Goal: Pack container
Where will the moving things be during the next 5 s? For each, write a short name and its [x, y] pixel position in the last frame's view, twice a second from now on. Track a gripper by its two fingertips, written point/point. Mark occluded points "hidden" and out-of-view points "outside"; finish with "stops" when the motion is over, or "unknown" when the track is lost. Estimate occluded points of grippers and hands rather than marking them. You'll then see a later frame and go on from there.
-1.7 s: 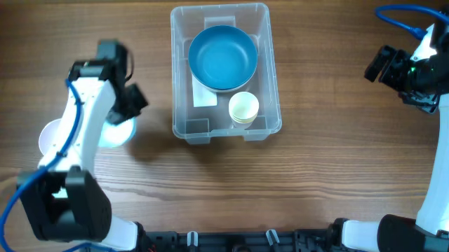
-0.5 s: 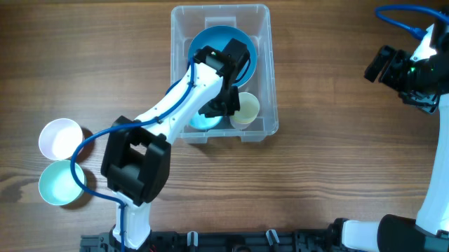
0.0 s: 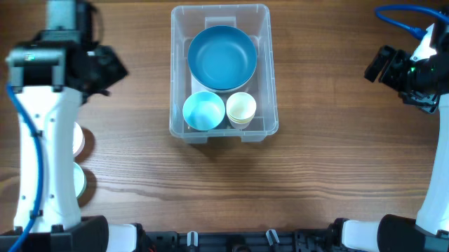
pale pink small bowl: [61, 139] [65, 138] [69, 137] [88, 97] [185, 99] [204, 109] stops
mint green small bowl: [62, 183] hidden hidden [62, 189] [62, 189] [62, 189] [62, 189] [65, 187] [70, 184] [85, 162] [140, 103]
robot's left gripper: [88, 89]/[116, 72] [67, 130]/[87, 109] [89, 132]/[90, 130] [107, 82]/[107, 82] [212, 90]/[213, 90] [205, 106]/[225, 104] [63, 134]/[90, 106] [66, 185]/[82, 152] [81, 180]/[89, 164] [89, 157]/[89, 157] [197, 74]/[197, 74]

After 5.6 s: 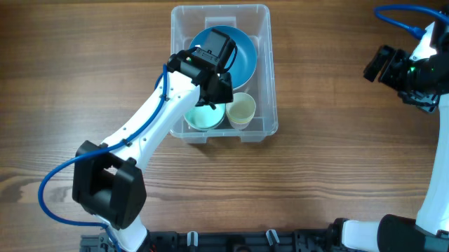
robot's left gripper: [209, 97]/[227, 95] [109, 71]/[146, 52] [85, 84]/[121, 63] [102, 130]/[142, 120] [100, 147]/[140, 139] [102, 155]/[142, 147] [102, 156]/[142, 147] [102, 156]/[142, 147] [102, 156]/[142, 147] [102, 170]/[140, 160] [110, 133]/[147, 130]
robot's right gripper: [367, 71]/[406, 92] [323, 46]/[364, 57] [311, 34]/[353, 39] [335, 83]/[377, 92] [332, 118]/[372, 127] [332, 124]/[372, 132] [329, 128]/[368, 130] [316, 128]/[354, 127] stops

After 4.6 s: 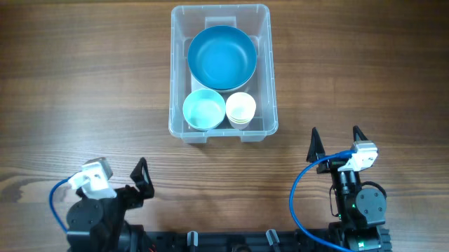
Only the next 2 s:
robot's left gripper: [106, 168]/[143, 159] [109, 130]/[148, 129] [120, 132]/[158, 135] stops

